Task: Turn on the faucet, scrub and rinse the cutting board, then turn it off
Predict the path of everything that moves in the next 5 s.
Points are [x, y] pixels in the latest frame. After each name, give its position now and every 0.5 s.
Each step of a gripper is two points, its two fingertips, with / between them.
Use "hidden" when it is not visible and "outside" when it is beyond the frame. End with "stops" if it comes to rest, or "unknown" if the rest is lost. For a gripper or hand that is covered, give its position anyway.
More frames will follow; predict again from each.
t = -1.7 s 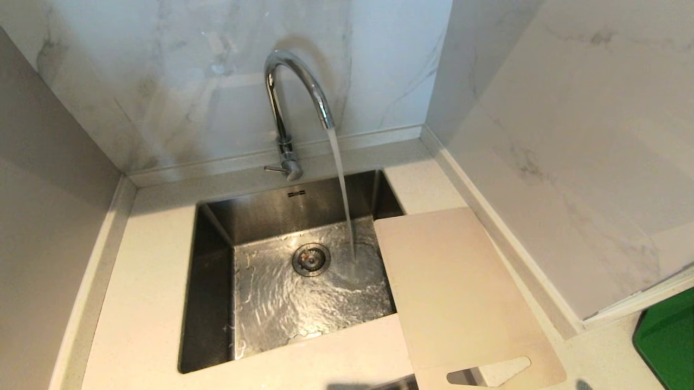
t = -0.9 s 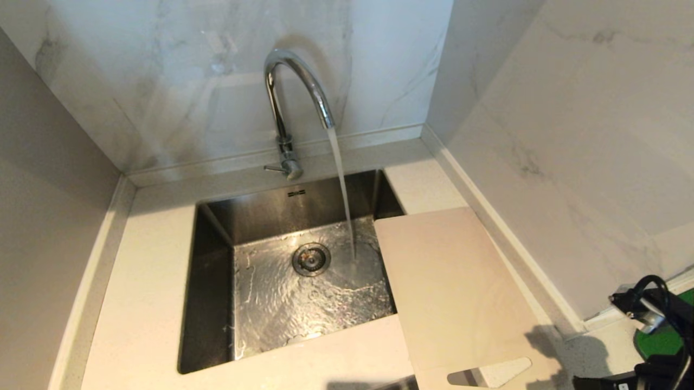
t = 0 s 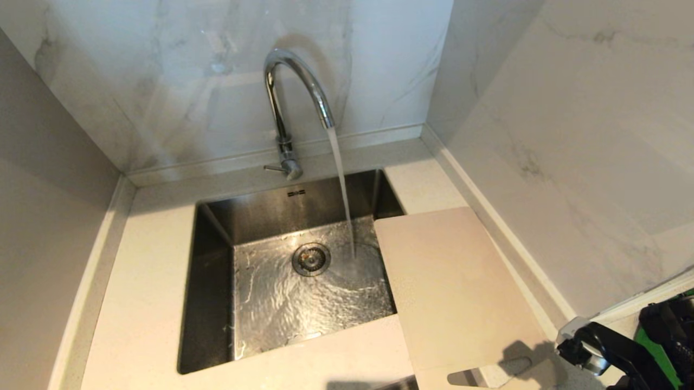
robot's right gripper: outside outside outside outside [479, 381]/outside [471, 373]/outside [479, 372]/outside [481, 372]/outside [477, 383]/outside [473, 378]/outside [471, 375]/outside

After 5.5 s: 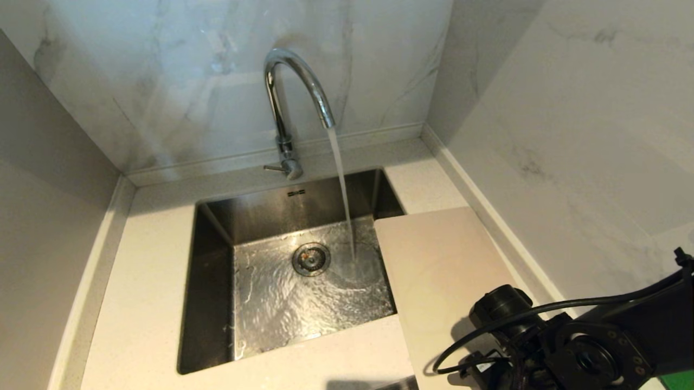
beige cutting board: [457, 298] [456, 298] [455, 297] [454, 294] [453, 294] [453, 293] [451, 292] [449, 292] [437, 291] [429, 293] [421, 295]
robot's right gripper: [468, 378]/outside [464, 378]/outside [461, 379]/outside [459, 379]/outside [456, 377]/outside [454, 373]/outside [454, 374]/outside [454, 377]/outside [453, 380]/outside [453, 384]/outside [456, 386]/outside

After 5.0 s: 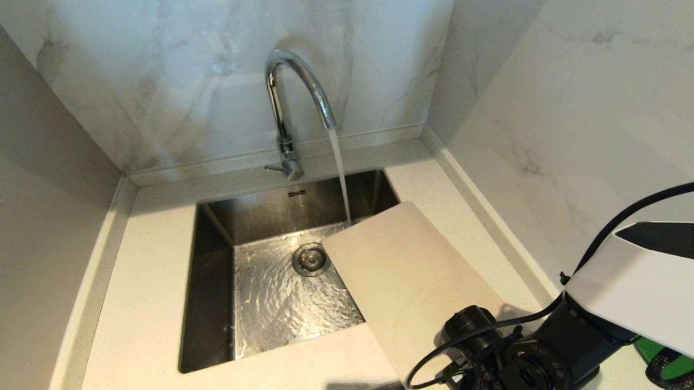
robot's right gripper: [456, 386]/outside [458, 389]/outside [458, 388]/outside outside outside outside outside outside [486, 385]/outside [488, 380]/outside [491, 373]/[504, 387]

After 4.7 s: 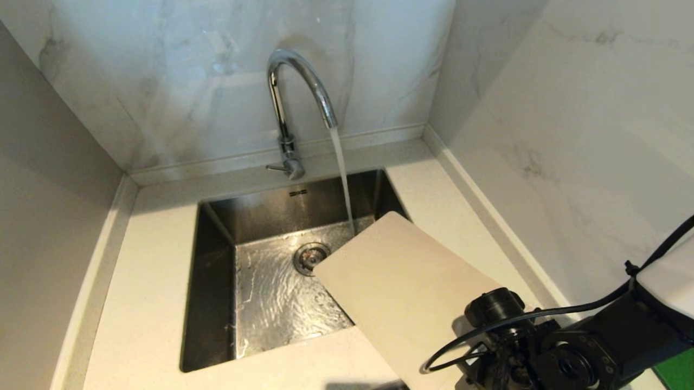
robot's right gripper: [489, 379]/outside [495, 367]/[507, 381] [503, 362]/[504, 363] [503, 361]/[504, 362] [504, 368]/[505, 368] [495, 371]/[509, 385] [482, 373]/outside [473, 377]/outside [469, 377]/outside stops

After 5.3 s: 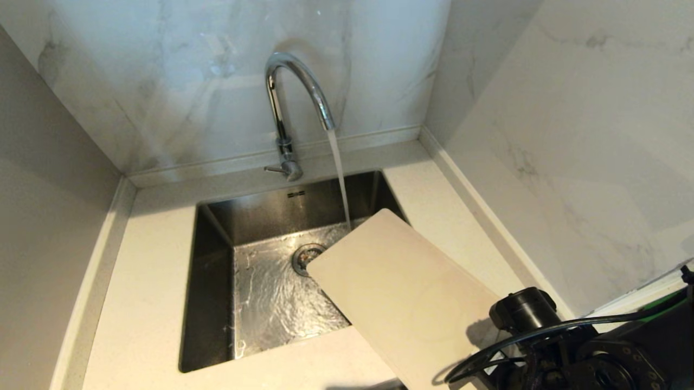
robot's right gripper: [464, 374]/outside [462, 367]/outside [461, 362]/outside [464, 373]/outside [464, 378]/outside [462, 382]/outside [458, 383]/outside [455, 376]/outside [458, 378]/outside [463, 373]/outside outside

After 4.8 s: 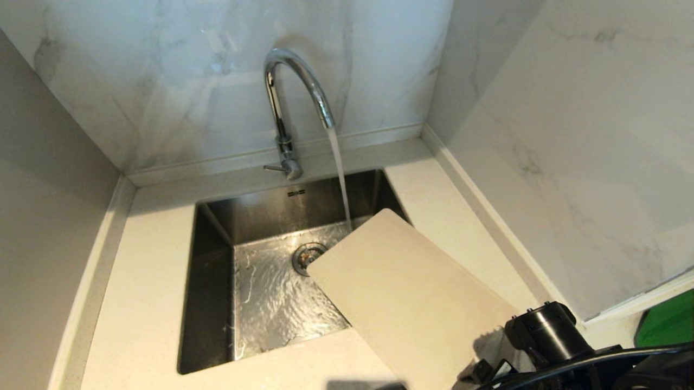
beige cutting board: [413, 300] [413, 300] [413, 300] [413, 300] [415, 304] [416, 306] [416, 307] [416, 309] [415, 311] [405, 316] [402, 318]
robot's right gripper: [466, 384]/outside outside outside outside outside outside outside stops

